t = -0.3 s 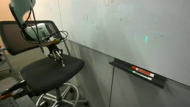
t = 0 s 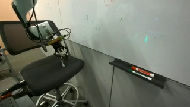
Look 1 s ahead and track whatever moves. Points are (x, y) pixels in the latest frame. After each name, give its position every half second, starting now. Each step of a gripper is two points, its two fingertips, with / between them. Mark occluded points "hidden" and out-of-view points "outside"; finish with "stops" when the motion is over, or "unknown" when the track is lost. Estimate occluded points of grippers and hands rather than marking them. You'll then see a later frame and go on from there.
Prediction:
white marker with dark cap: (64, 53) (75, 47) (79, 39)
gripper: (67, 58)/(65, 60) (79, 50)/(77, 52) (84, 41)/(82, 44)

